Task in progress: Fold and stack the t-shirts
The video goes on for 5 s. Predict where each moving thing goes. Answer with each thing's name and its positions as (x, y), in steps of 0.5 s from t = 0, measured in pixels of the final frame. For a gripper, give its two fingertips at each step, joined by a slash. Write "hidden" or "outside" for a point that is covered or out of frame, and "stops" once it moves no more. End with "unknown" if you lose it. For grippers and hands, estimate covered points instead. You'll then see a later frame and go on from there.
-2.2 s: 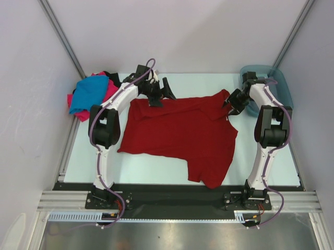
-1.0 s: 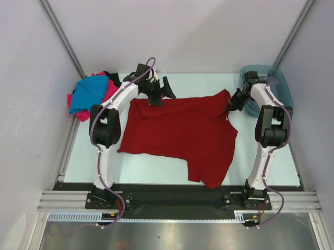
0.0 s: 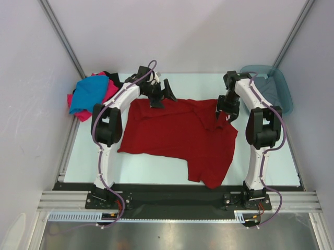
robot's right gripper: (218, 121)/(228, 123) (228, 118)/(236, 121) (220, 116)/(222, 118) (226, 117)/(228, 120) (229, 125)/(232, 127) (223, 128)/(225, 130) (221, 125)/(224, 128) (222, 126)/(222, 126) (225, 122)/(225, 122) (228, 119)/(231, 121) (222, 121)/(225, 124)

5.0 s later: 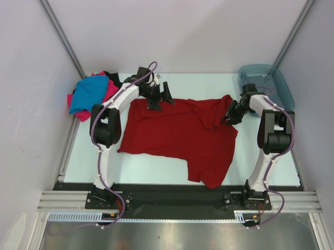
robot's left gripper: (162, 110)/(174, 104) (161, 111)/(173, 105) (161, 111)/(173, 105) (161, 110)/(173, 105) (162, 109)/(174, 103) (158, 108)/(170, 102) (134, 107)/(148, 101) (135, 117)/(149, 111) (132, 117)/(146, 111) (138, 114)/(141, 113) (137, 112)/(137, 112)
robot's right gripper: (222, 121)/(226, 124) (217, 123)/(220, 126) (218, 125)/(218, 125) (223, 121)/(223, 121) (226, 123)/(232, 126) (224, 106)/(234, 111) (207, 96)/(216, 100) (207, 97)/(215, 101) (206, 99)/(215, 103) stops

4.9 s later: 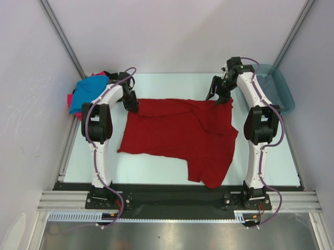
robot's left gripper: (137, 112)/(137, 112) (136, 112)/(136, 112) (129, 106)/(129, 106) (116, 110)/(131, 107) (126, 108)/(139, 102) (139, 94)/(149, 86) (155, 102)/(164, 95) (142, 102)/(153, 96) (139, 95)/(150, 88) (143, 97)/(152, 90) (141, 94)/(150, 87)
robot's right gripper: (206, 100)/(215, 104) (206, 101)/(215, 104) (206, 101)/(215, 105) (207, 104)/(216, 108) (216, 114)/(223, 117) (209, 102)/(216, 105) (214, 109)/(221, 112) (223, 114)/(232, 117) (213, 106)/(222, 109) (206, 109)/(215, 112) (198, 106)/(207, 108)

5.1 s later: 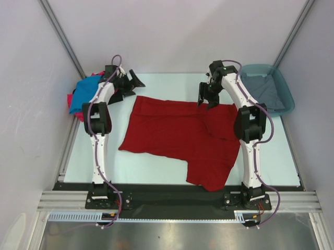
robot's left gripper: (135, 94)/(144, 86) (136, 88)/(146, 80) (149, 88)/(158, 81) (147, 97)/(158, 90) (147, 102)/(158, 96) (145, 101)/(157, 96) (142, 97)/(153, 91) (131, 98)/(143, 92) (120, 98)/(133, 92) (126, 106)/(140, 100) (124, 134)/(139, 127)
robot's right gripper: (198, 107)/(207, 109) (196, 112)/(204, 114) (197, 120)/(206, 122) (198, 114)/(207, 116) (199, 103)/(208, 105) (203, 102)/(213, 104) (207, 101)/(217, 103) (218, 112)/(228, 113) (222, 111)/(232, 113) (225, 123)/(235, 128) (223, 151)/(232, 158)

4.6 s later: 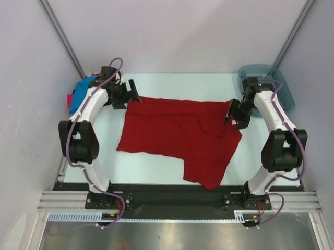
red t-shirt: (186, 134) (186, 134) (186, 134) (186, 134) (186, 134) (186, 134) (185, 133) (184, 132) (182, 130) (181, 128) (180, 126)
robot's left gripper: (126, 107)/(140, 101) (124, 134)/(139, 127) (116, 142)/(132, 136) (117, 142)/(133, 135) (118, 140)/(134, 133) (118, 140)/(134, 133) (118, 140)/(134, 134) (119, 141)/(135, 135) (119, 140)/(135, 134) (124, 137)/(139, 131) (125, 137)/(140, 131)
robot's right gripper: (225, 125)/(234, 130) (223, 153)/(231, 160) (223, 175)/(231, 181) (219, 175)/(226, 181) (216, 176)/(224, 181) (214, 178)/(220, 182) (216, 175)/(216, 175) (210, 157)/(210, 157) (214, 141)/(214, 141) (218, 130)/(218, 130) (216, 125)/(217, 125)

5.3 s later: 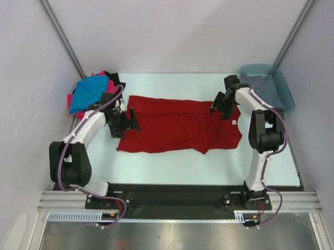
robot's left gripper: (125, 137)/(140, 131) (127, 136)/(141, 130) (117, 141)/(133, 136) (114, 151)/(130, 144) (119, 149)/(126, 146) (121, 142)/(121, 142) (122, 130)/(122, 130) (122, 117)/(129, 114) (118, 123)/(129, 118) (115, 115)/(130, 111) (122, 124)/(136, 119)
robot's right gripper: (211, 114)/(220, 119) (213, 112)/(224, 118) (205, 123)/(216, 128) (206, 123)/(217, 128) (207, 124)/(217, 129) (206, 126)/(217, 131) (208, 127)/(218, 132) (209, 122)/(218, 126) (194, 127)/(204, 131) (184, 140)/(193, 141) (176, 140)/(184, 135)

